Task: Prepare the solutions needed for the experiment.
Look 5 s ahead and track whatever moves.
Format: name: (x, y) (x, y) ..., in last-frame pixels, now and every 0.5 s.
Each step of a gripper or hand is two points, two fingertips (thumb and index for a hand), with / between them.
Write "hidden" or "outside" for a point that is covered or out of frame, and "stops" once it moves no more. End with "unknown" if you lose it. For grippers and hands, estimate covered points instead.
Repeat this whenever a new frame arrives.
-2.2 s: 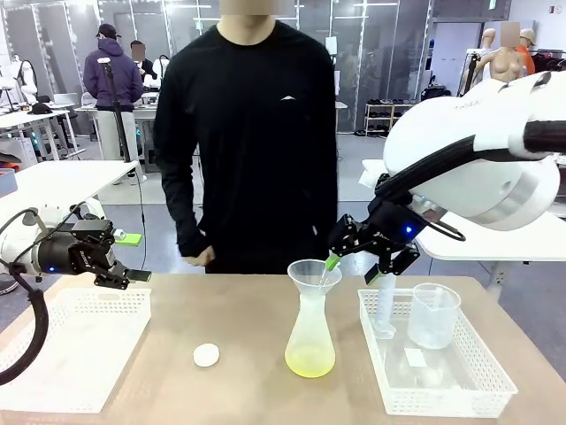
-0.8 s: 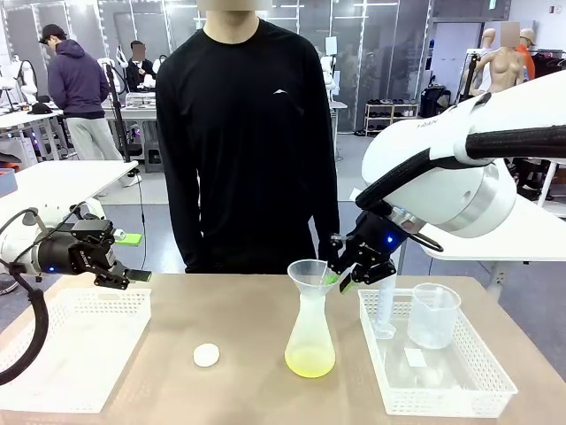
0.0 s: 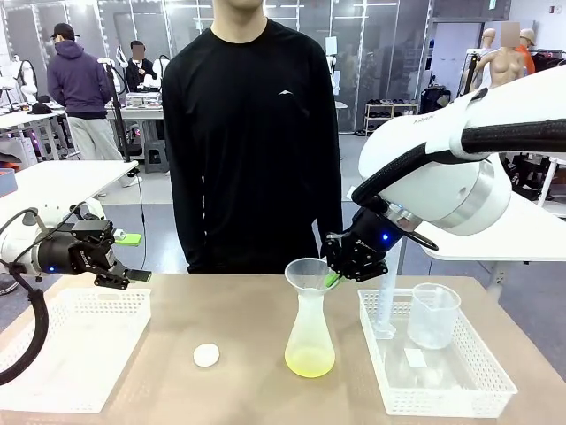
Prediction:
clear plastic funnel: (311, 284) (310, 278) (312, 260) (314, 246) (348, 244) (388, 263) (428, 287) (429, 319) (417, 357) (413, 365) (412, 365)
conical flask with yellow liquid: (310, 336) (310, 336) (310, 336) (310, 336) (310, 336) (311, 336) (312, 336) (298, 312) (278, 283) (278, 258) (289, 247)
white screw cap: (206, 355) (206, 355) (206, 355) (206, 355) (206, 355) (206, 355) (206, 355) (206, 355) (206, 355) (206, 355) (216, 343)
hand on the left: (206, 285)/(200, 294) (209, 285)/(203, 294) (207, 285)/(201, 294) (209, 285)/(203, 294) (211, 285)/(205, 294) (253, 287)/(252, 306) (306, 288)/(309, 322) (301, 264)/(304, 292) (277, 238)/(282, 262) (283, 211)/(285, 236) (262, 262)/(258, 279)
hand on the right: (326, 276)/(331, 285) (327, 276)/(332, 285) (329, 273)/(334, 281) (324, 273)/(329, 281) (323, 272)/(329, 279) (325, 267)/(329, 274) (328, 261)/(328, 268) (330, 263)/(328, 269) (313, 250)/(311, 257) (297, 233)/(296, 243) (290, 228)/(299, 237)
robot's right gripper: (329, 285)/(327, 284) (329, 278)/(327, 277) (332, 260)/(330, 259) (337, 243)/(335, 242) (362, 243)/(360, 242) (436, 255)/(434, 254) (463, 285)/(461, 284) (457, 328)/(454, 327) (455, 334)/(436, 325) (455, 335)/(430, 324) (460, 335)/(428, 320)

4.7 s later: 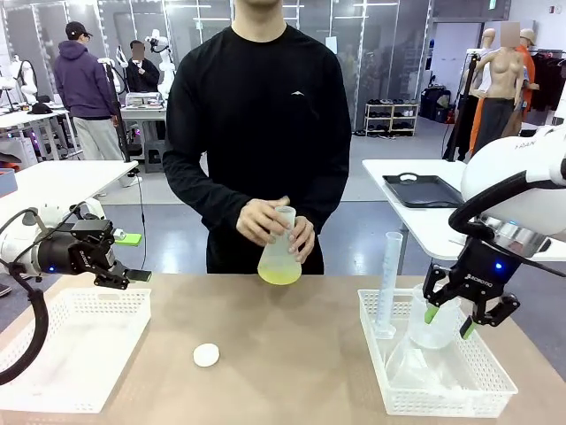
conical flask with yellow liquid: (280, 248) (294, 246) (280, 257) (264, 255) (263, 260) (263, 277) (263, 295) (248, 330) (246, 335) stops
white screw cap: (206, 355) (223, 334) (266, 232) (260, 219) (259, 224) (259, 239) (259, 254) (247, 291) (243, 297) stops
hand on the left: (288, 200)/(289, 225) (245, 303)/(237, 316) (267, 224)/(268, 238) (263, 206)/(260, 216) (266, 202)/(254, 220) (267, 226)/(256, 240) (267, 249)/(257, 260) (257, 282)/(243, 291) (233, 274)/(222, 280) (226, 267)/(218, 275) (236, 271)/(229, 281)
hand on the right: (293, 227)/(291, 239) (288, 228)/(304, 236) (278, 230)/(286, 246) (268, 227)/(265, 244) (271, 228)/(268, 243) (279, 233)/(277, 246) (287, 238)/(287, 249) (316, 255)/(316, 262) (314, 258)/(313, 264) (313, 255)/(312, 262) (317, 251)/(317, 258)
robot's left gripper: (141, 244)/(151, 275) (141, 244)/(151, 275) (141, 244)/(151, 275) (141, 244)/(151, 275) (141, 244)/(151, 275) (141, 244)/(151, 275) (141, 244)/(151, 275) (141, 244)/(151, 275) (141, 244)/(151, 275) (153, 237)/(162, 268) (186, 228)/(197, 251)
robot's right gripper: (460, 335)/(428, 321) (460, 335)/(428, 320) (432, 316)/(404, 298) (393, 272)/(383, 244) (398, 261)/(403, 225) stops

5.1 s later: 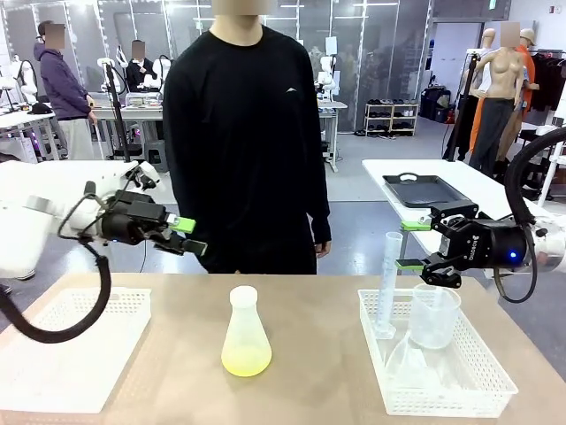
clear plastic funnel: (409, 365) (409, 365) (409, 364) (409, 363) (410, 335) (412, 269) (413, 202) (417, 197) (422, 192) stops
white perforated basket: (432, 353) (432, 353) (432, 352) (432, 351) (429, 325) (420, 260) (411, 195) (417, 191) (423, 187) (426, 184) (427, 184)
clear graduated cylinder: (388, 286) (388, 286) (389, 285) (389, 283) (389, 262) (389, 212) (389, 161) (397, 161) (404, 160) stops
clear plastic beaker: (433, 316) (433, 316) (434, 315) (435, 315) (431, 292) (422, 236) (413, 181) (419, 179) (426, 177) stops
hand on the left: (238, 272)/(231, 282) (312, 251)/(307, 263) (356, 297)/(358, 313) (400, 343)/(410, 363) (424, 342)/(436, 362) (420, 269)/(423, 284) (416, 196)/(411, 206) (421, 194)/(417, 204) (427, 192)/(423, 202) (430, 190)/(426, 201) (434, 189)/(428, 199)
hand on the right: (318, 250)/(317, 257) (338, 237)/(335, 243) (351, 255)/(360, 259) (364, 273)/(386, 275) (373, 264)/(399, 266) (376, 217)/(394, 219) (379, 169)/(389, 172) (386, 168)/(395, 171) (392, 168)/(401, 171) (396, 167)/(404, 171) outside
robot's left gripper: (193, 229)/(204, 249) (209, 228)/(220, 243) (207, 227)/(218, 241) (227, 215)/(242, 213) (233, 225)/(251, 220) (232, 232)/(249, 220) (225, 253)/(243, 232) (222, 264)/(244, 243) (213, 290)/(242, 271) (211, 294)/(244, 277) (216, 303)/(249, 286)

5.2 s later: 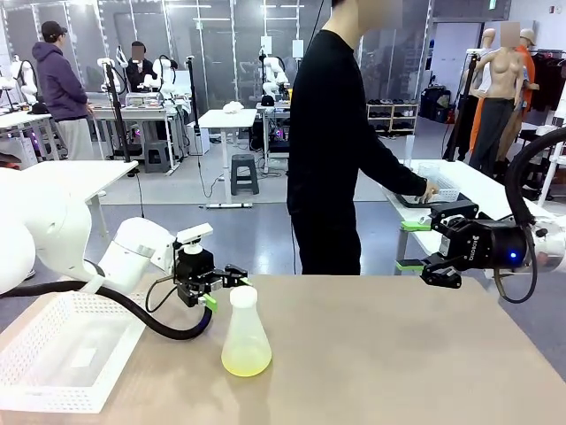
conical flask with yellow liquid: (246, 335) (246, 335) (246, 335) (246, 335) (246, 334) (245, 331) (245, 328) (232, 286) (186, 242) (136, 227) (88, 233)
white screw cap: (243, 297) (243, 297) (243, 297) (243, 297) (242, 296) (243, 292) (243, 288) (231, 242) (181, 196) (125, 183) (72, 191)
robot's left gripper: (219, 309)/(252, 292) (229, 324)/(264, 307) (231, 332)/(267, 313) (234, 327)/(266, 309) (246, 324)/(261, 316) (254, 320)/(263, 315) (258, 312)/(266, 308) (252, 267)/(260, 264) (202, 212)/(210, 209) (136, 190)/(143, 185) (91, 199)/(96, 195)

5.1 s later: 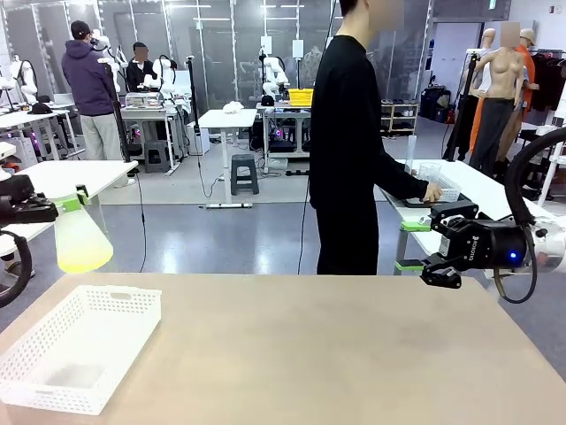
conical flask with yellow liquid: (79, 234) (75, 259) (77, 294) (83, 310) (88, 317) stops
white screw cap: (62, 193) (63, 219) (65, 257) (71, 272) (77, 281) stops
robot's left gripper: (89, 203)/(94, 199) (88, 236)/(95, 231) (88, 276)/(95, 270) (93, 294)/(101, 288) (82, 302)/(106, 285) (70, 299)/(101, 277) (69, 293)/(99, 274) (68, 294)/(98, 274) (60, 292)/(91, 272) (21, 274)/(62, 259) outside/(45, 245)

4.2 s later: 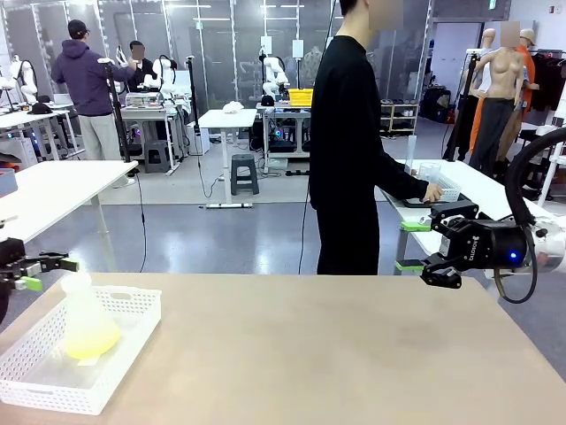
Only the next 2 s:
robot's left gripper: (43, 287)/(77, 268) (16, 261)/(58, 252) (0, 230)/(44, 248) (5, 203)/(36, 241) (19, 200)/(42, 243)

